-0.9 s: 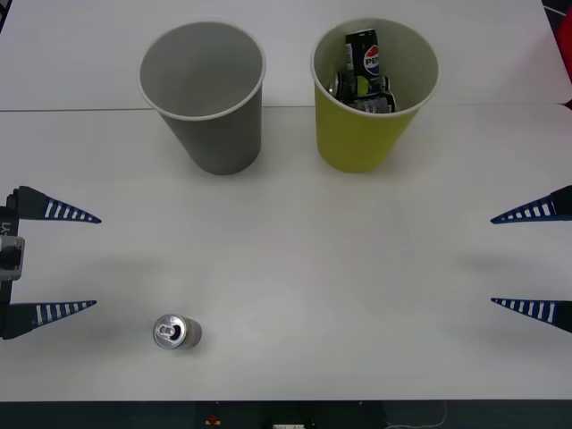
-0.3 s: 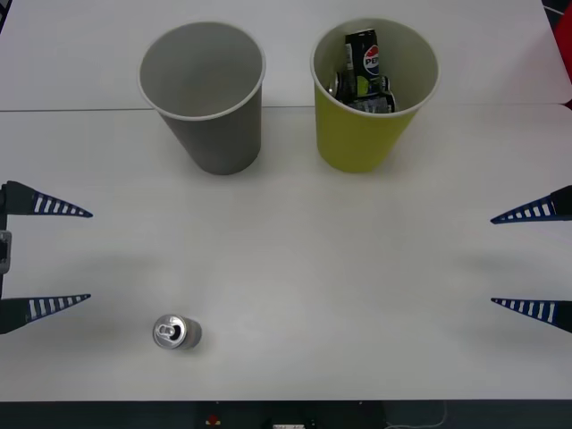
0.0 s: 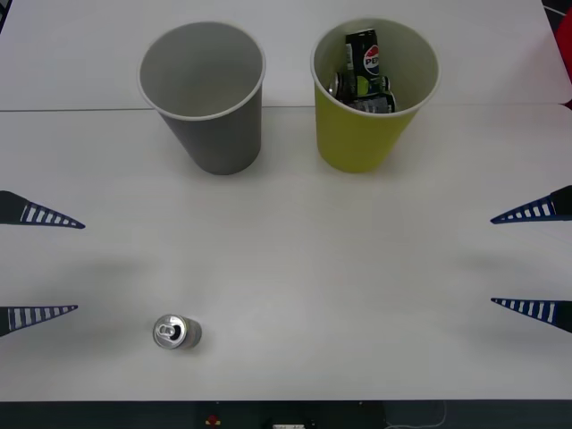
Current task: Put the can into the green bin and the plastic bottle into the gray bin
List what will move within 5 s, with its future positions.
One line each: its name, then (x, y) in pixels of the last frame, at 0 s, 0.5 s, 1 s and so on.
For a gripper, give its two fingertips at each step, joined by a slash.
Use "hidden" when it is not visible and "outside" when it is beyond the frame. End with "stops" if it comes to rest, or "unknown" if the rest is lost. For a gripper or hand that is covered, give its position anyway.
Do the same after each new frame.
black soda can: (177, 332) (177, 332) (177, 332) (177, 332) (177, 332) (177, 329) (178, 325) (176, 321) (181, 315) (190, 294) (213, 262)
robot's left gripper: (77, 303)/(84, 229) (86, 317)/(95, 246) (78, 330)/(92, 261) (106, 351)/(120, 284) (148, 354)/(157, 291) (182, 352)/(186, 291) (192, 346)/(194, 296) (193, 324)/(193, 319) (198, 319)/(198, 316) (206, 303)/(207, 299) (218, 281)/(218, 278)

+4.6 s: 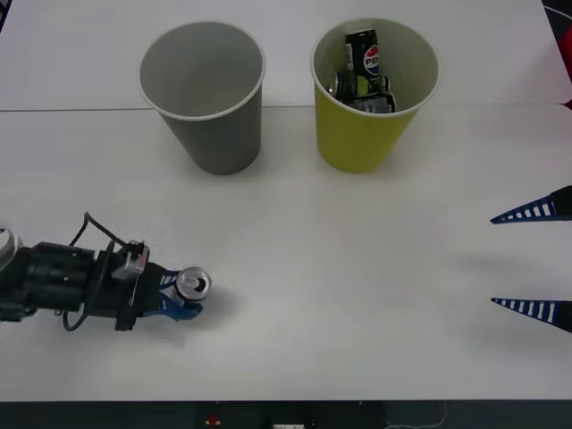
black soda can: (191, 289) (218, 256) (246, 223) (274, 184) (323, 114) (371, 51) (389, 39) (392, 60) (391, 94) (391, 103) (391, 103)
robot's left gripper: (208, 298)/(208, 295) (223, 279)/(223, 276) (264, 245)/(263, 242) (295, 186)/(293, 184) (346, 111)/(343, 109) (391, 51)/(388, 50) (407, 34)/(404, 32) (428, 55)/(386, 31) (381, 93)/(342, 54) (307, 161)/(281, 105) (236, 216)/(223, 152)

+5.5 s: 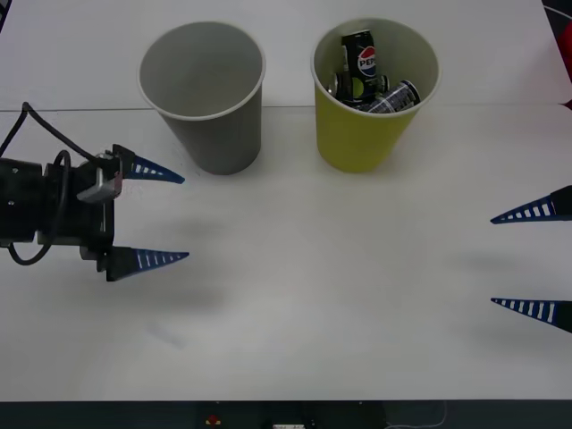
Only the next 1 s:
robot's left gripper: (187, 252)/(184, 185) (146, 273)/(150, 207) (137, 284)/(145, 217)

